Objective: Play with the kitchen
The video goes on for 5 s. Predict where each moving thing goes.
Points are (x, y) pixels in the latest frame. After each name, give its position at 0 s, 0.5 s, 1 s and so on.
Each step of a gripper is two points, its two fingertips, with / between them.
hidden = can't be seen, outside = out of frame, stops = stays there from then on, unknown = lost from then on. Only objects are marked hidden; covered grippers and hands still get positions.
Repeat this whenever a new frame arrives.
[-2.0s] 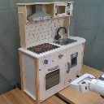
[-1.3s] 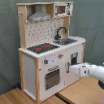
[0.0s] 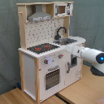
gripper: (67, 48)/(75, 51) (65, 43)/(72, 47) (63, 39)/(71, 43) (62, 35)/(70, 40) (63, 32)/(71, 38) (64, 31)/(70, 37) (64, 31)/(70, 38) (65, 32)/(70, 38) (66, 33)/(70, 38) (66, 34)/(70, 39) (65, 35)/(70, 40)

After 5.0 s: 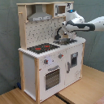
small steel pot: (63, 43) (63, 43) (63, 43) (63, 43) (63, 43) (63, 43) (63, 43) (63, 42) (63, 41) (61, 37) (56, 38)
gripper: (65, 35)/(70, 40) (63, 37)/(68, 41) (61, 38)/(65, 42) (59, 40)/(63, 44) (59, 41)/(63, 44) (62, 42)/(65, 45) (64, 42)/(65, 46) (64, 44)/(65, 46) (65, 43)/(65, 43) (65, 40)/(65, 40) (60, 40)/(60, 40)

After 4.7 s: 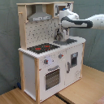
small steel pot: (60, 37) (55, 38) (50, 39) (47, 40) (45, 40) (42, 41) (40, 42) (38, 43) (37, 44) (37, 46) (37, 46)
gripper: (64, 39)/(64, 39) (59, 40)/(59, 40) (55, 42)/(55, 42) (52, 42)/(52, 42) (49, 43)/(49, 43) (47, 44)/(47, 44) (44, 45)/(44, 45) (42, 45)/(42, 45) (40, 46)/(40, 46) (42, 47)/(42, 47) (39, 45)/(45, 49)

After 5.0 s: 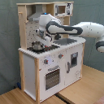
gripper: (39, 45)/(45, 49) (39, 39)/(45, 43) (39, 36)/(45, 41) (38, 36)/(45, 42) (37, 36)/(44, 43) (35, 37)/(43, 43) (34, 38)/(43, 44) (34, 43)/(44, 48) (38, 47)/(48, 51) (41, 51)/(52, 54) (42, 56)/(52, 58)

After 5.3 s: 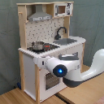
gripper: (41, 58)/(52, 59) (38, 61)/(49, 61) (38, 62)/(48, 62) (38, 63)/(49, 62) (40, 63)/(50, 62) (42, 63)/(52, 62) (45, 63)/(54, 62) (47, 63)/(56, 62) (50, 63)/(58, 62) (52, 63)/(60, 61) (53, 62)/(61, 60)

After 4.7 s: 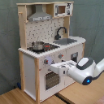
gripper: (53, 63)/(61, 61) (54, 62)/(61, 59) (54, 63)/(62, 60) (53, 63)/(60, 60) (51, 62)/(58, 59) (49, 62)/(56, 59) (47, 62)/(53, 60) (44, 63)/(50, 61) (41, 64)/(47, 62) (41, 64)/(47, 60) (42, 64)/(48, 60)

